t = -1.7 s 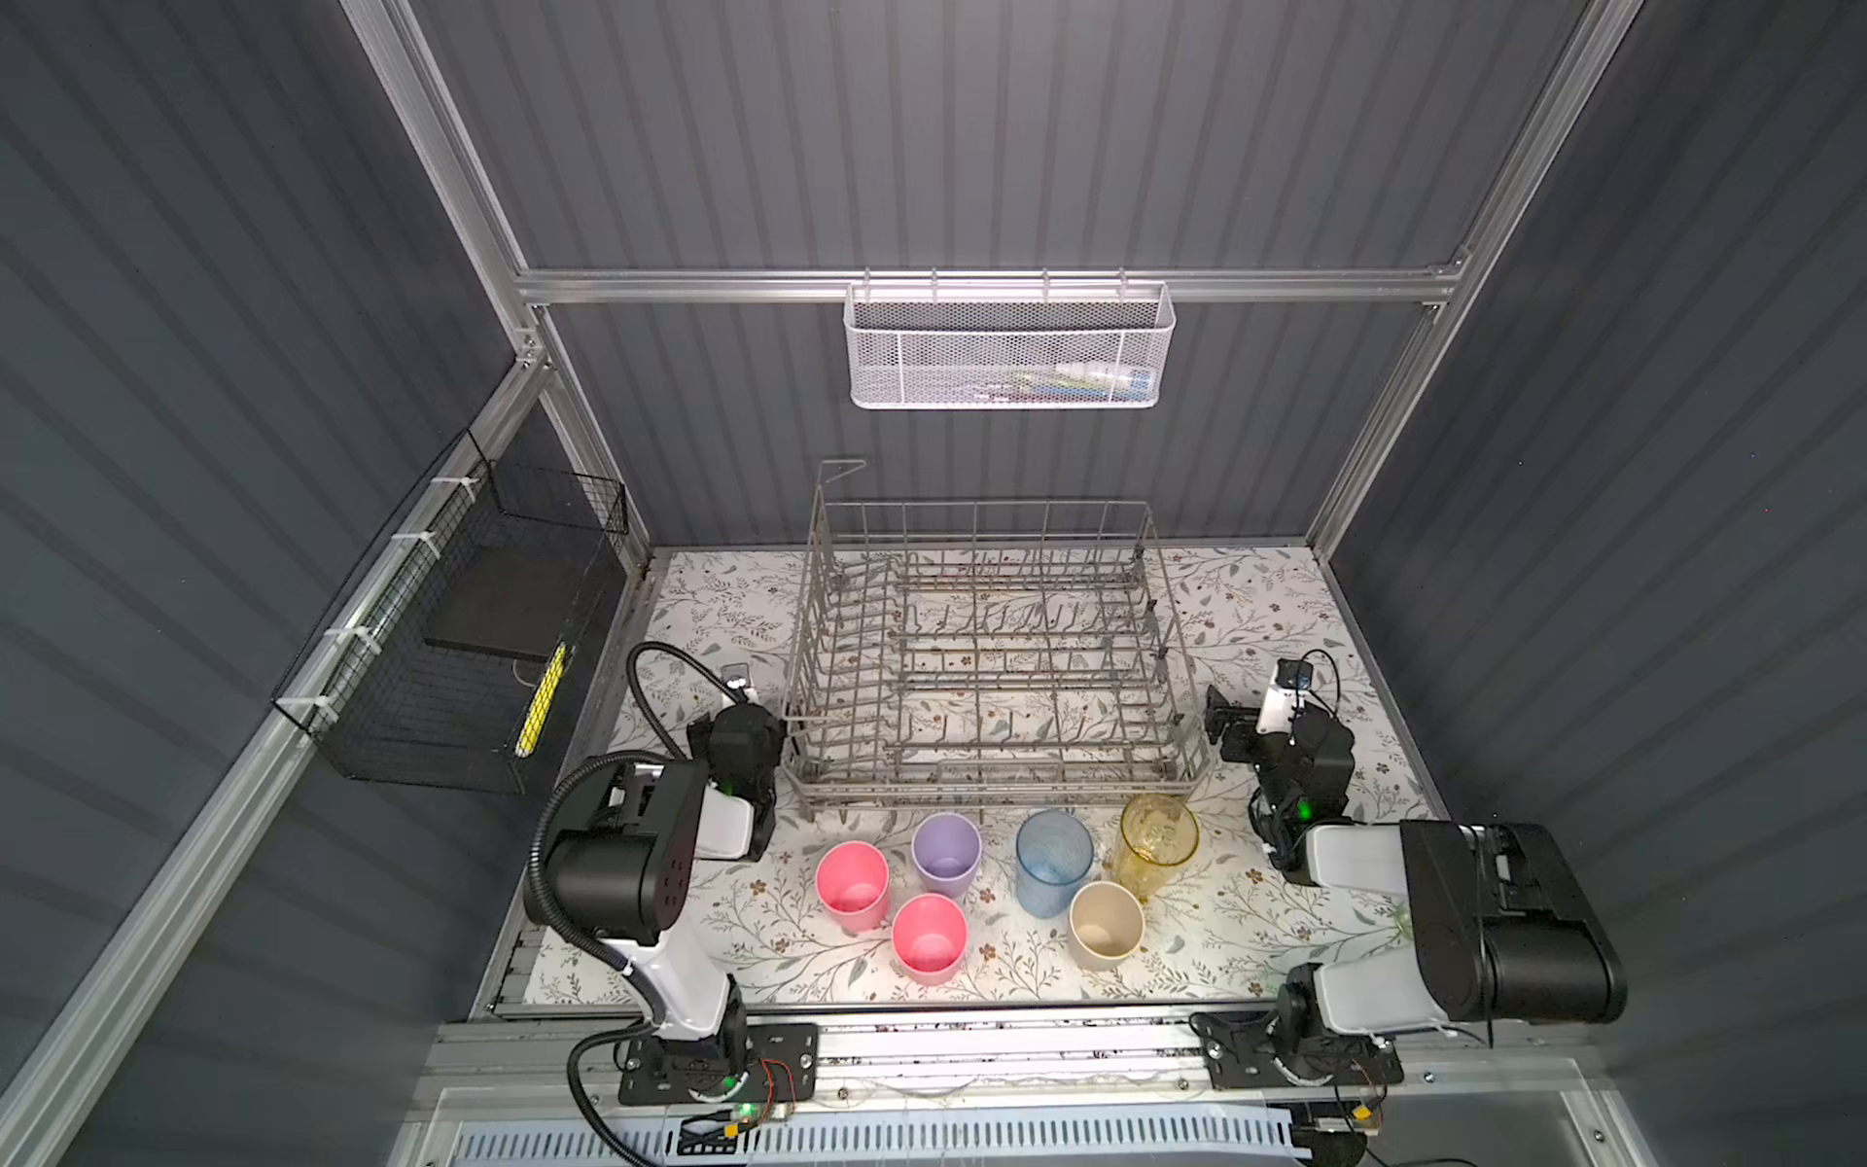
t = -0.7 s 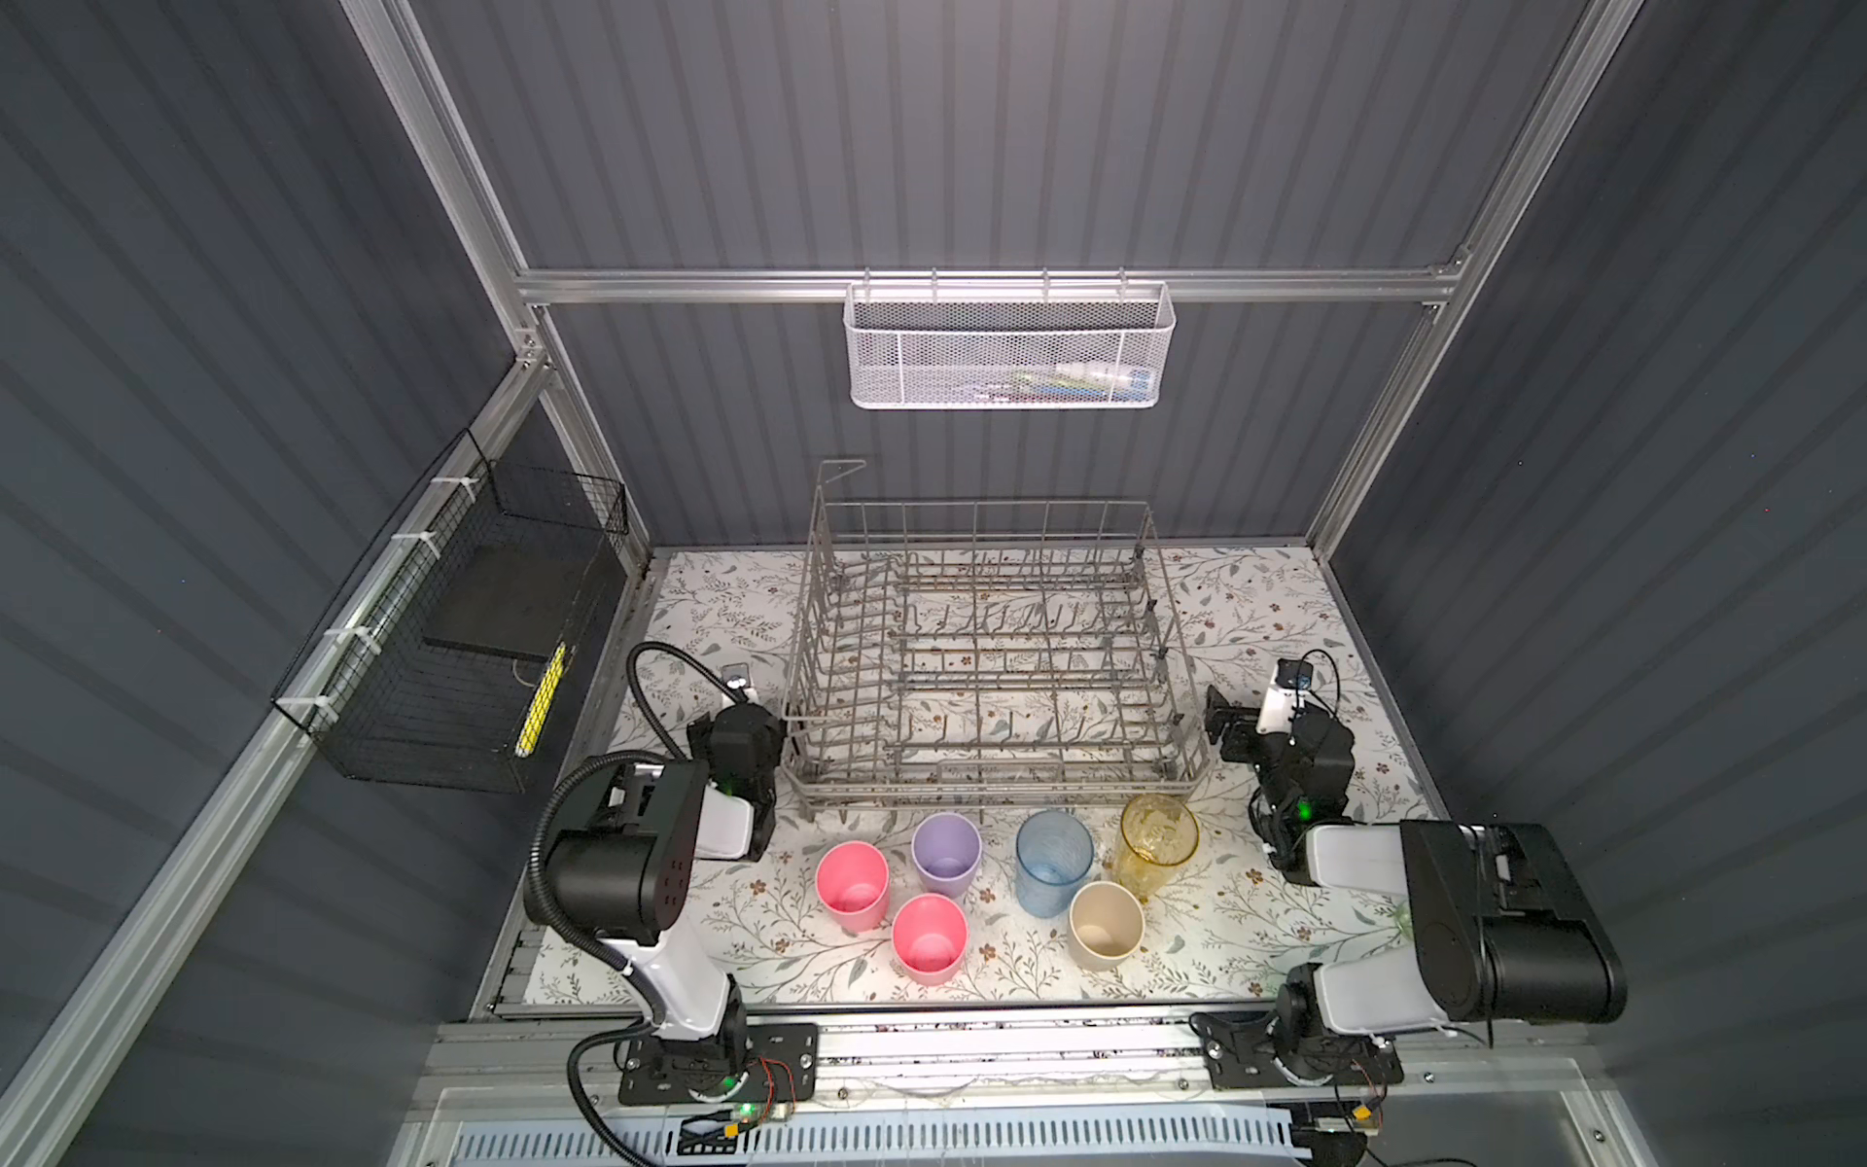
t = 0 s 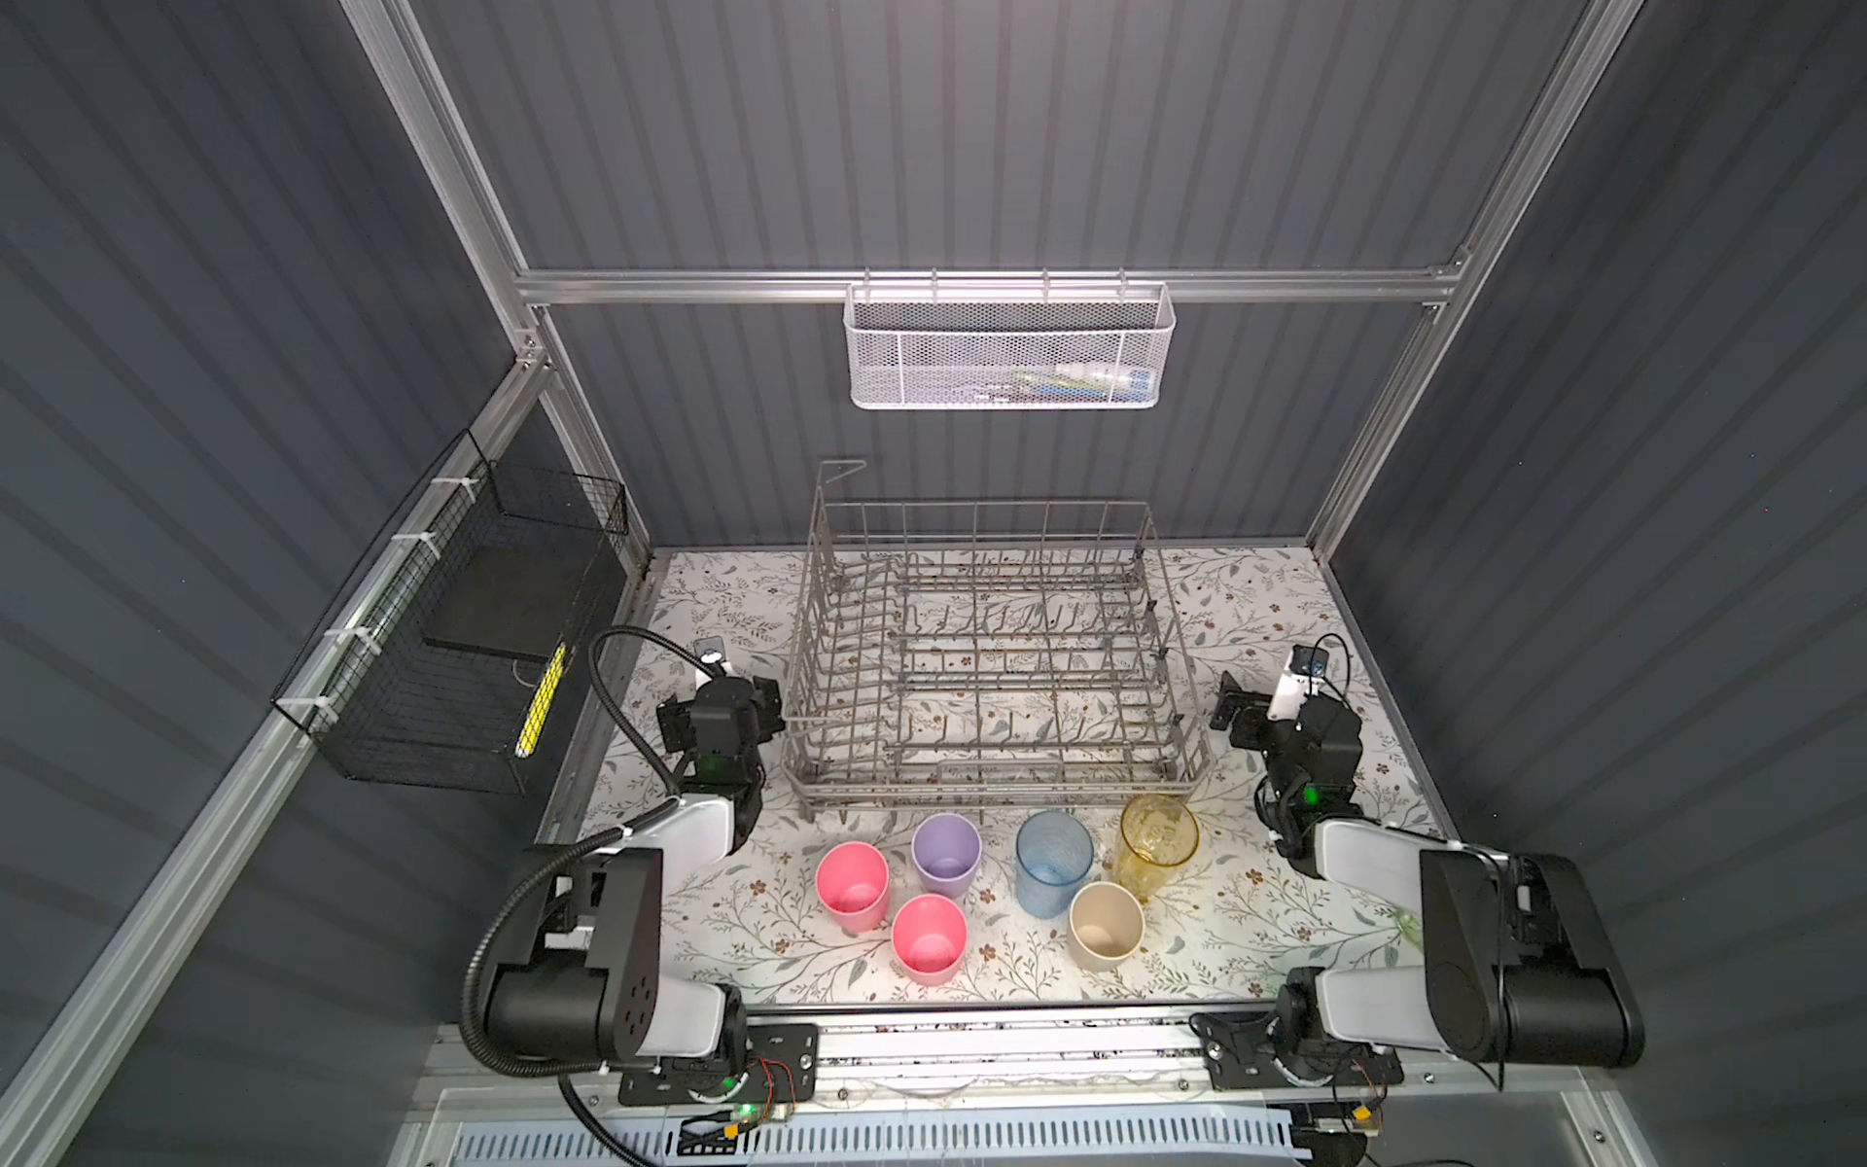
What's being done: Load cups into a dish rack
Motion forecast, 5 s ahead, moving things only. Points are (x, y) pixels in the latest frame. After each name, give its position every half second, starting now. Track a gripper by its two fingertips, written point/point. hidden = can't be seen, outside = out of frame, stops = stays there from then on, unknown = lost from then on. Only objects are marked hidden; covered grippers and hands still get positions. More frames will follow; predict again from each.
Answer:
left gripper: (671, 700)/(770, 683) (686, 655)/(773, 645) (700, 610)/(775, 607) (766, 602)/(806, 594) (819, 610)/(838, 595) (850, 616)/(860, 595) (868, 621)/(870, 593) stops
right gripper: (1217, 721)/(1225, 674) (1244, 707)/(1258, 659) (1272, 694)/(1291, 645) (1312, 732)/(1341, 680) (1338, 783)/(1378, 732) (1354, 812)/(1401, 766) (1374, 816)/(1424, 783) (1404, 835)/(1426, 799) (1419, 865)/(1409, 809) stops

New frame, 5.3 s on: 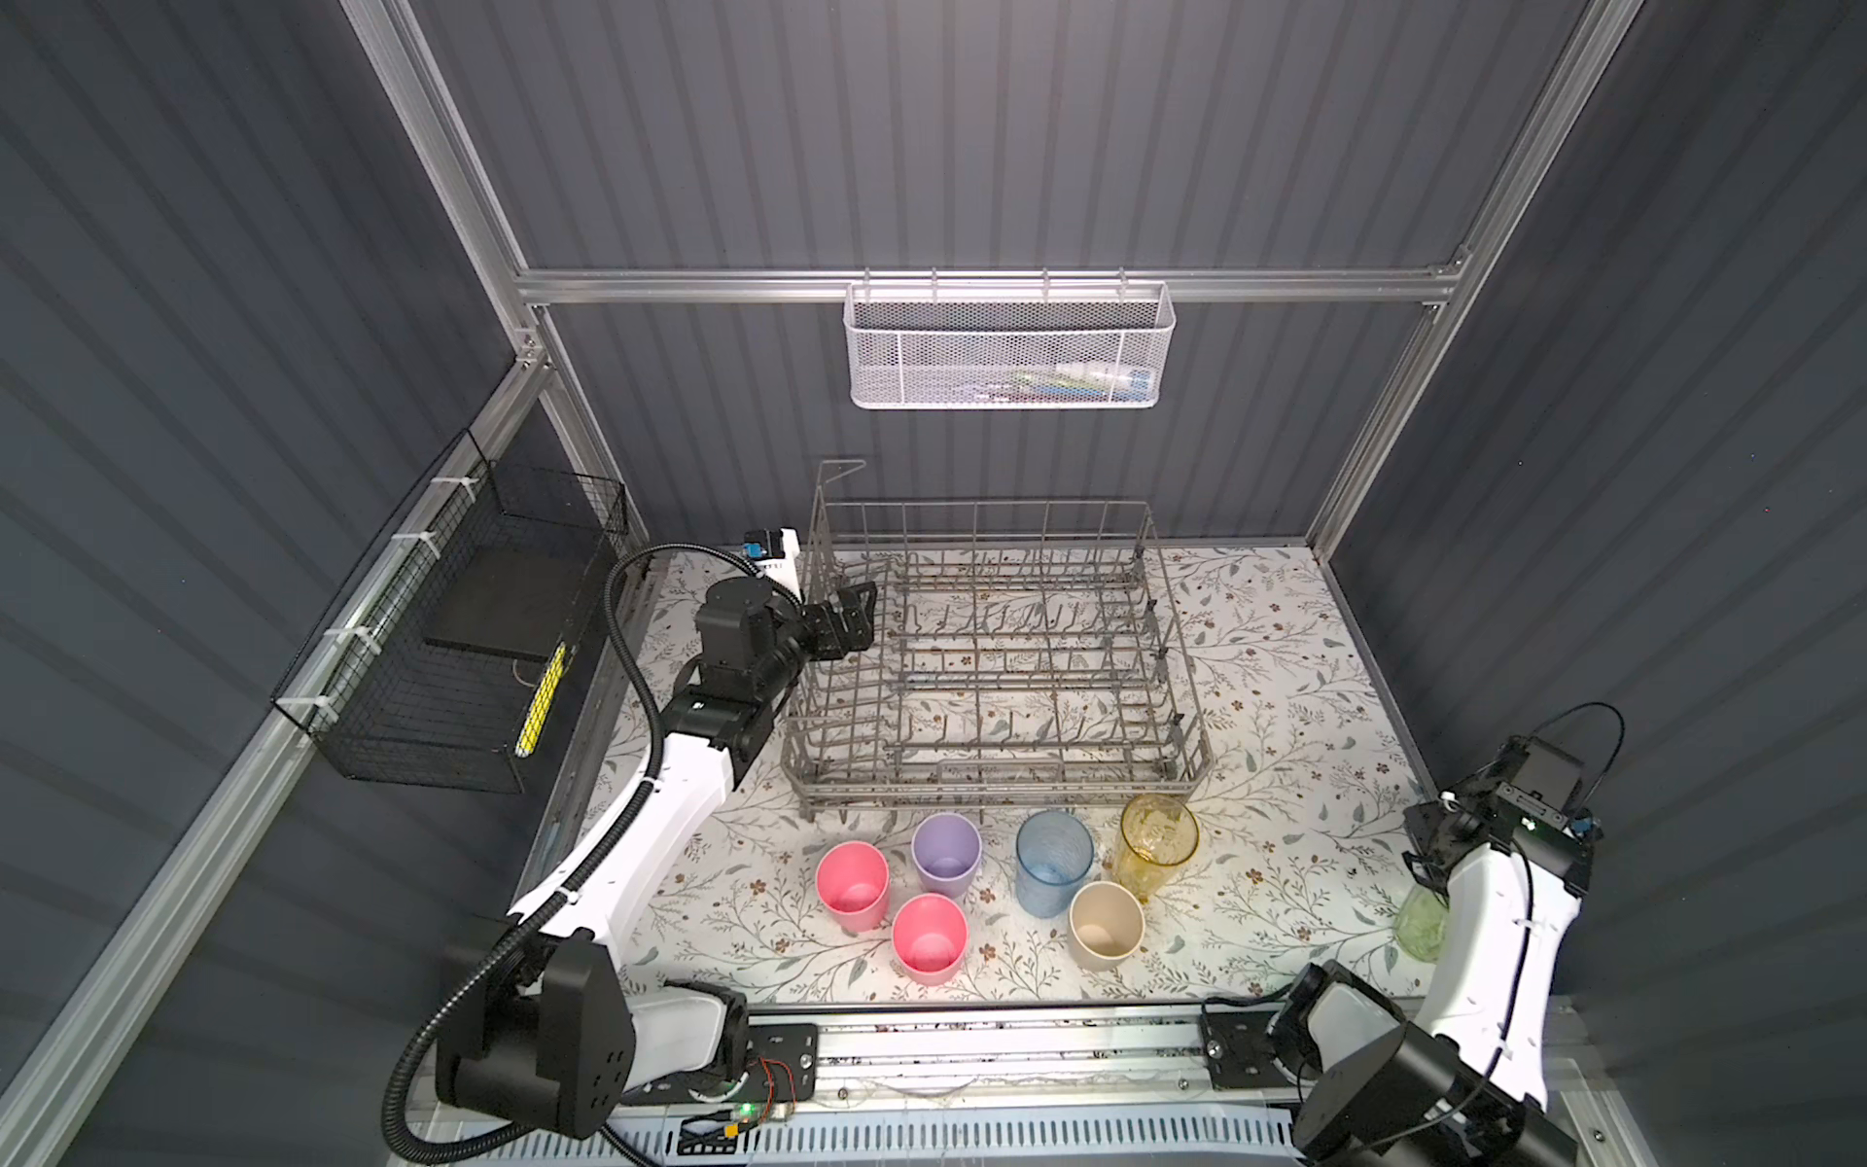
green translucent cup: (1429, 919) (1408, 836) (1360, 749) (1205, 646) (1086, 579) (1024, 569) (998, 575) stops
left gripper: (872, 613)/(875, 583) (875, 613)/(880, 583) (885, 610)/(891, 581) (917, 599)/(929, 570) (945, 591)/(953, 564) (966, 586)/(957, 566) (980, 595)/(969, 578) stops
right gripper: (1412, 866)/(1409, 817) (1401, 813)/(1398, 780) (1364, 749)/(1361, 729) (1228, 642)/(1225, 627) (1127, 574)/(1123, 562) (1077, 566)/(1071, 551) (1056, 572)/(1050, 557) stops

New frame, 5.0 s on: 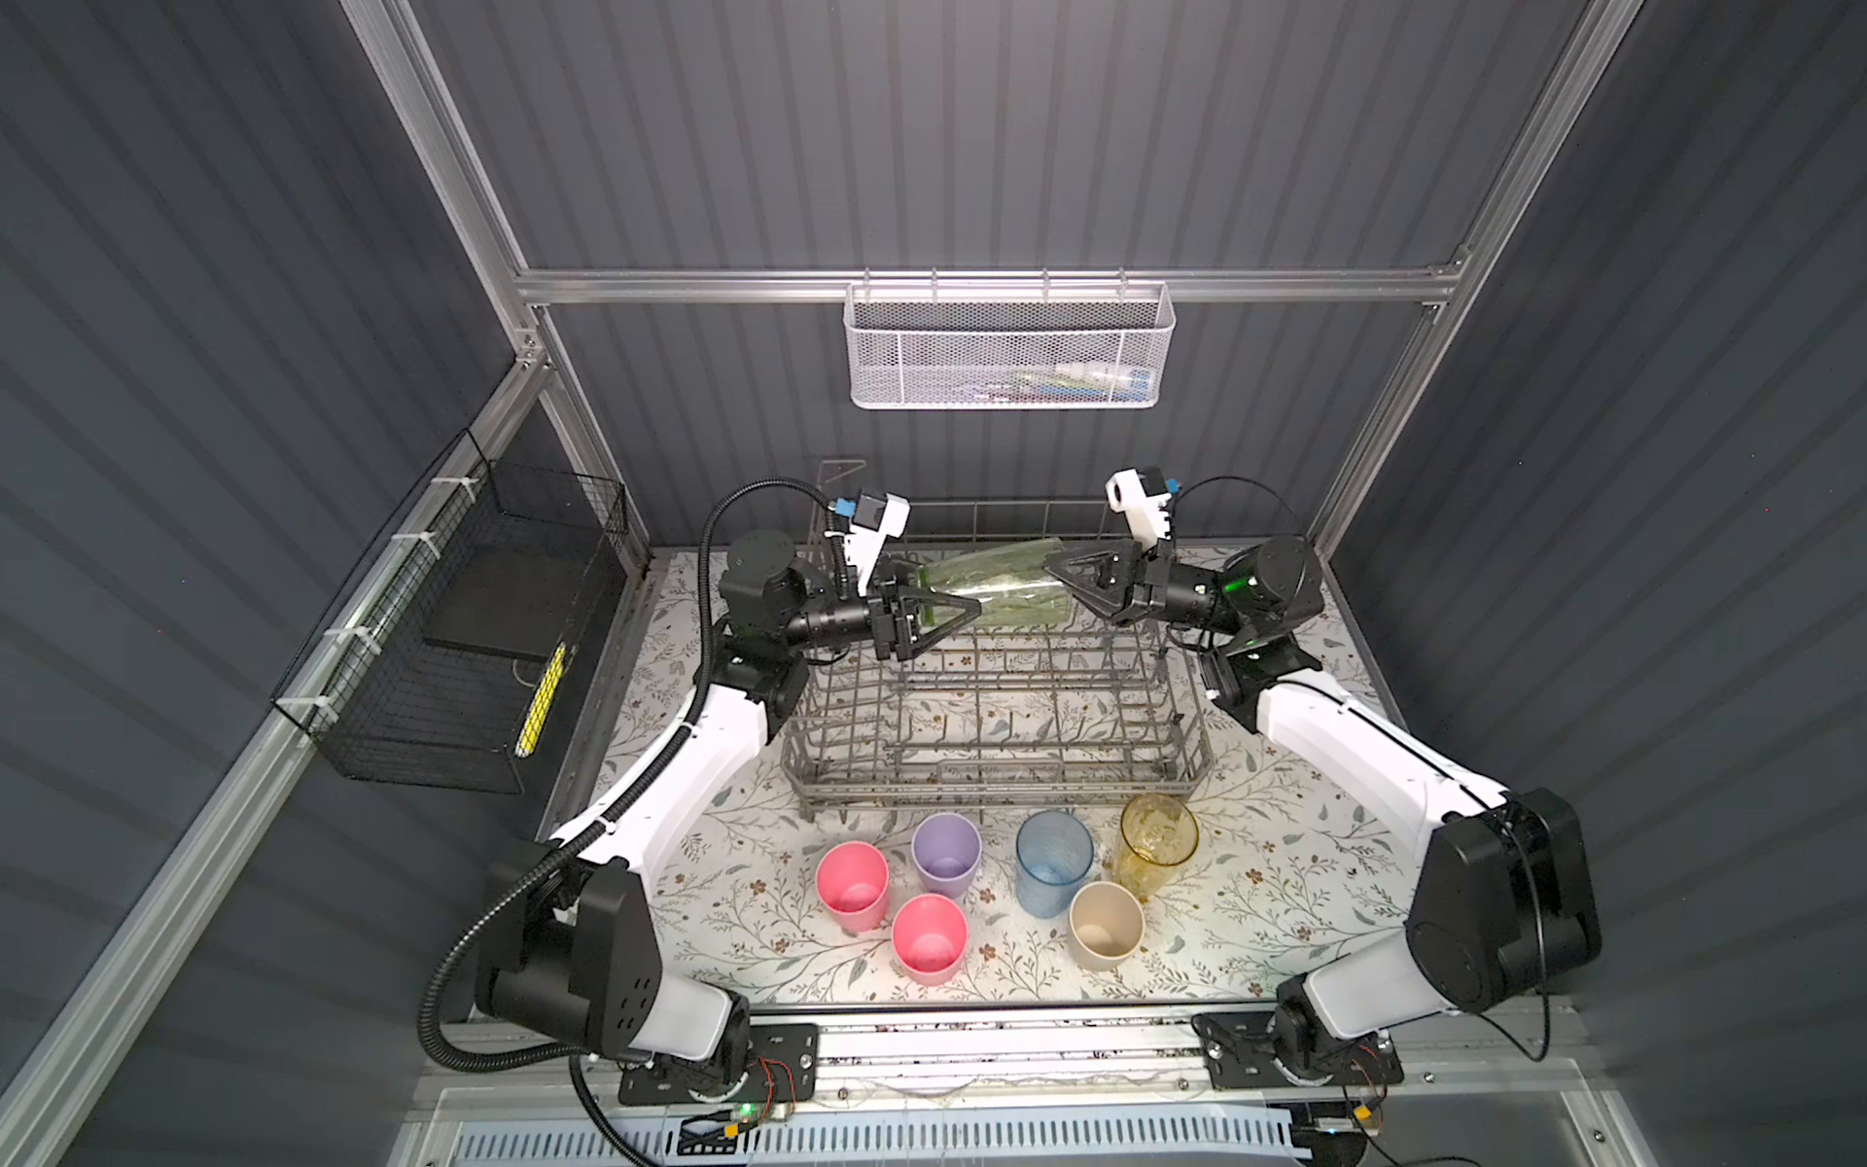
green translucent cup: (992, 586) (992, 589) (988, 583) (982, 575) (969, 557) (948, 554) (916, 580) (883, 613) (866, 637) (855, 650) (851, 657)
left gripper: (980, 607)/(971, 589) (983, 609)/(974, 592) (980, 604)/(970, 587) (976, 598)/(965, 580) (968, 578)/(956, 562) (952, 566)/(940, 549) (922, 588)/(911, 567) (892, 620)/(879, 602) (883, 645)/(859, 631) (877, 655)/(847, 643) (875, 660)/(842, 648)
right gripper: (1050, 572)/(1044, 560) (1048, 572)/(1044, 560) (1088, 574)/(1085, 560) (1138, 577)/(1135, 560) (1171, 604)/(1168, 589) (1184, 623)/(1184, 610) (1185, 641)/(1185, 628) (1179, 659)/(1180, 648) (1179, 668)/(1182, 656) stops

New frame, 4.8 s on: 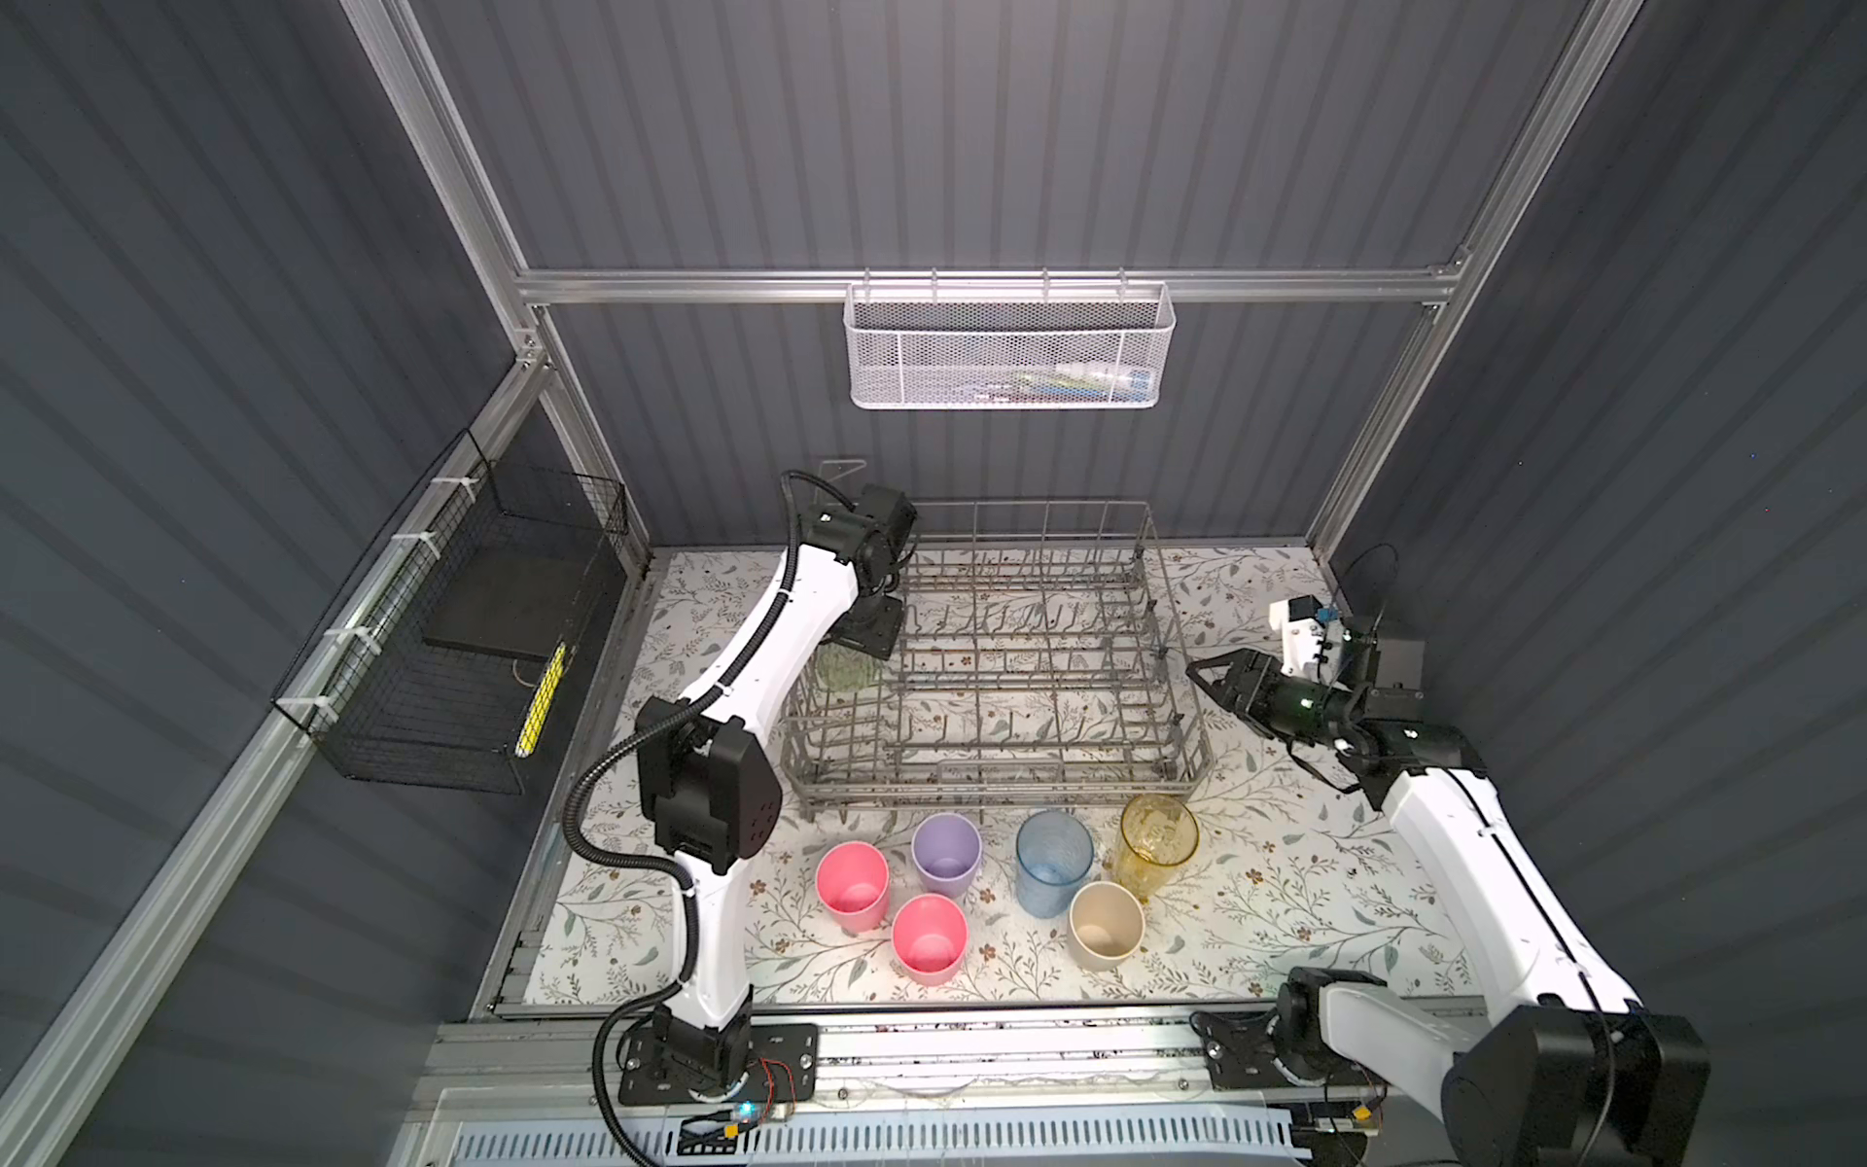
green translucent cup: (852, 654) (849, 662) (849, 666) (849, 670) (849, 673) (845, 688) (838, 710) stops

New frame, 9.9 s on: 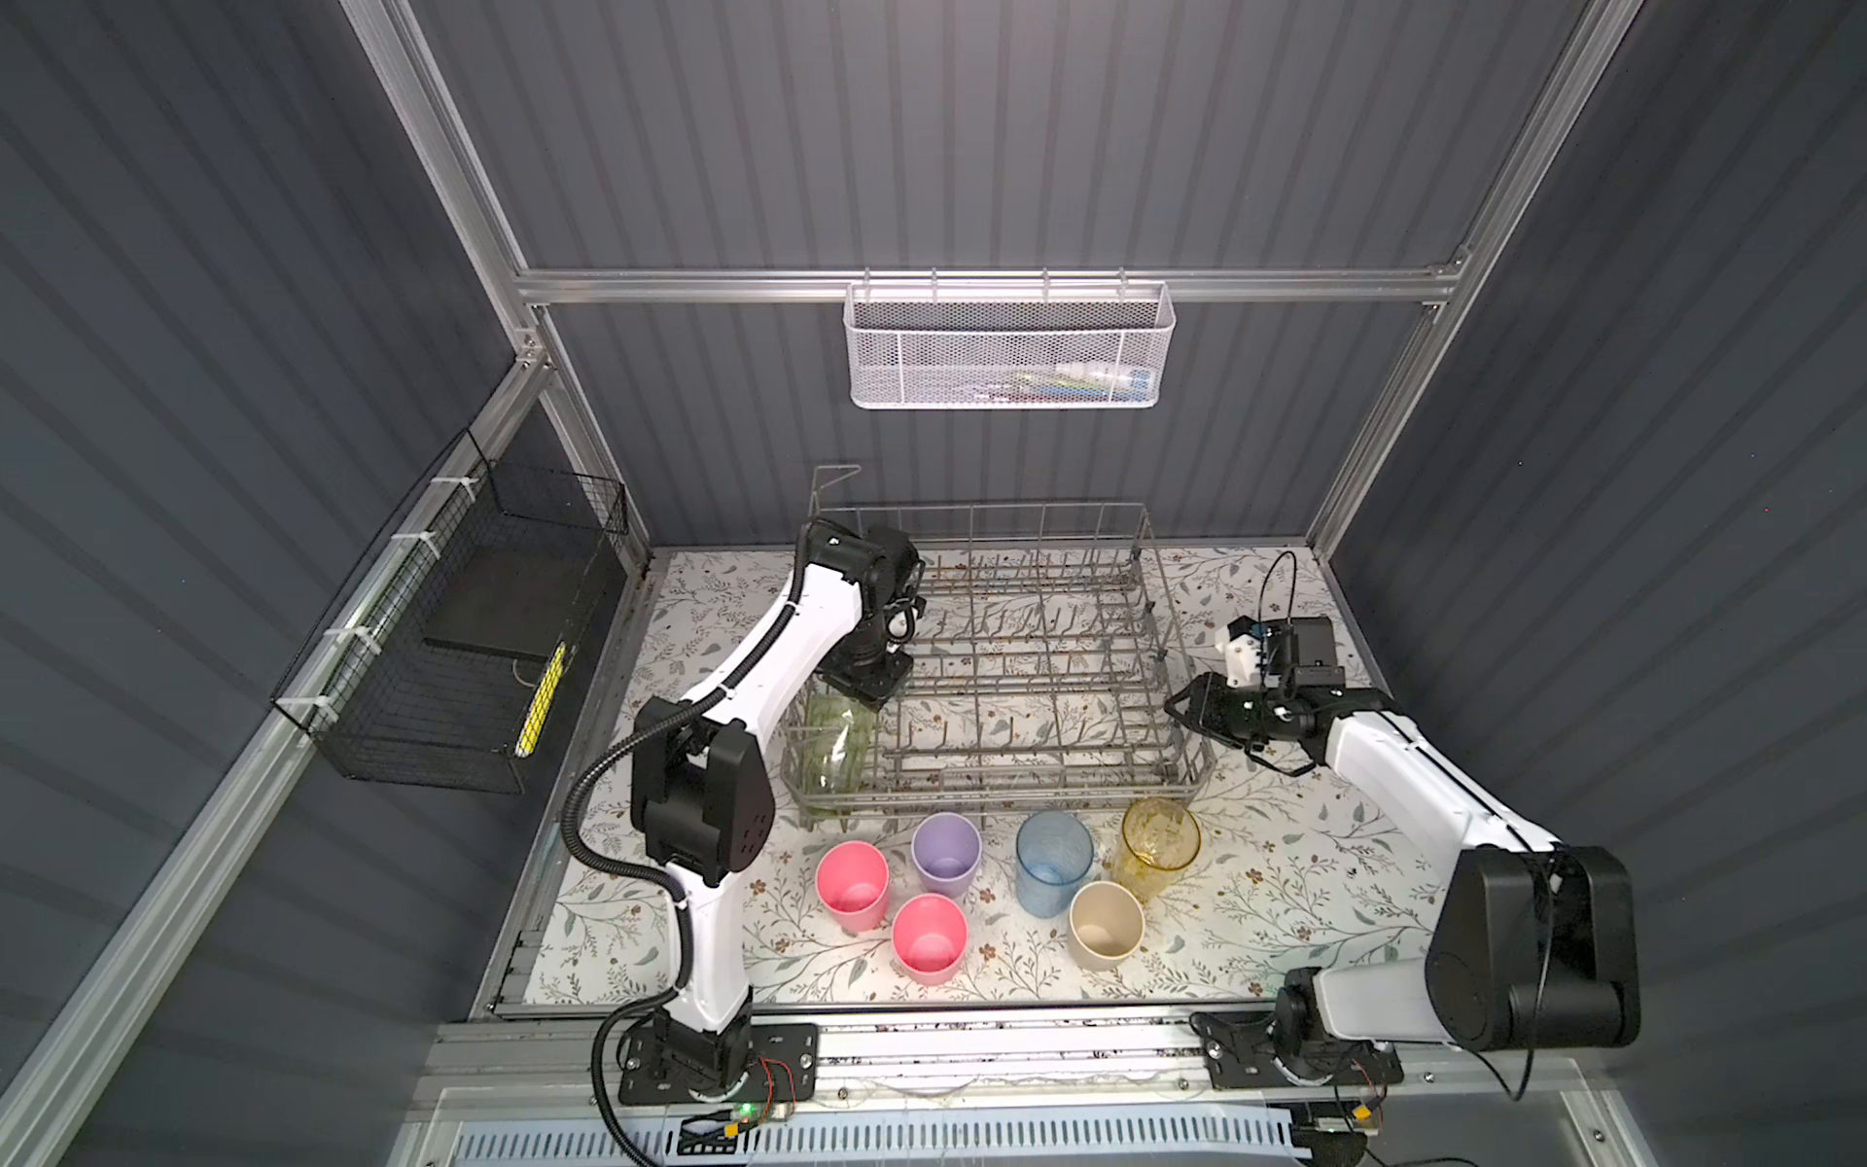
green translucent cup: (834, 738) (834, 744) (834, 750) (866, 698) (898, 645) (968, 589) (1055, 556) (1102, 567) (1113, 579) stops
left gripper: (863, 715)/(820, 697) (863, 726)/(820, 707) (863, 738)/(820, 718) (890, 692)/(853, 674) (917, 646)/(885, 630) (971, 597)/(957, 576) (1033, 560)/(1023, 540) (1062, 565)/(1050, 549) (1072, 576)/(1060, 560) stops
right gripper: (1164, 712)/(1170, 697) (1164, 712)/(1170, 697) (1164, 712)/(1170, 697) (1168, 700)/(1172, 685) (1171, 688)/(1175, 673) (1189, 658)/(1189, 642) (1186, 628)/(1181, 604) (1164, 624)/(1159, 594) (1154, 617)/(1150, 585) (1149, 603)/(1143, 575) (1144, 598)/(1138, 575)

